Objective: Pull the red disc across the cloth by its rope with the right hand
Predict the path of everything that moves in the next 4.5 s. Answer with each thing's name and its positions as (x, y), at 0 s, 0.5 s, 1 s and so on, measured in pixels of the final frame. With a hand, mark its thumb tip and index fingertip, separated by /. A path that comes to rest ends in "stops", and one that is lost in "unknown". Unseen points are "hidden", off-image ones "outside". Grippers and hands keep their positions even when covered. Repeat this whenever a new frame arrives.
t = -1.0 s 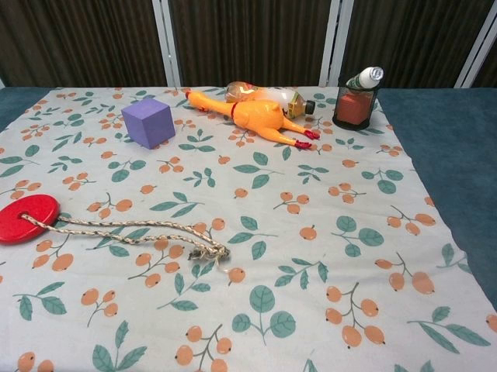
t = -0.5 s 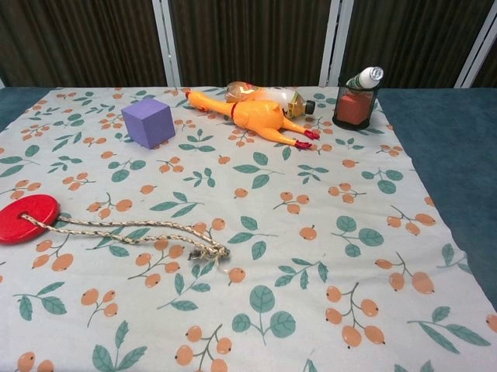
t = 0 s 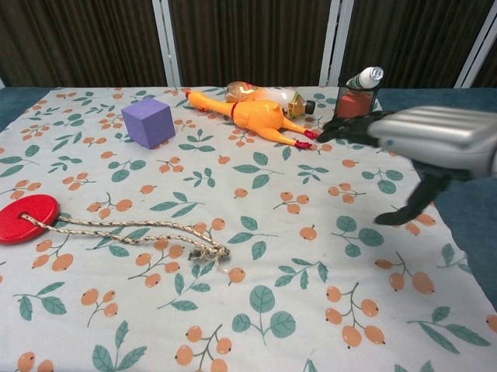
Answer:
red disc: (26, 219) (26, 219) (26, 219) (26, 219) (40, 220) (137, 223) (314, 214) (362, 209) stops
braided rope loop: (140, 235) (140, 235) (140, 235) (139, 234) (151, 219) (257, 191) (425, 167) (445, 168) (384, 167) (355, 192)
right robot hand: (377, 221)/(318, 139) (255, 277)/(198, 203) (231, 286)/(187, 224) (223, 284)/(206, 248) (234, 241)/(232, 225) (308, 193)/(310, 186) outside outside (391, 136)/(384, 104) (412, 158)/(384, 74)

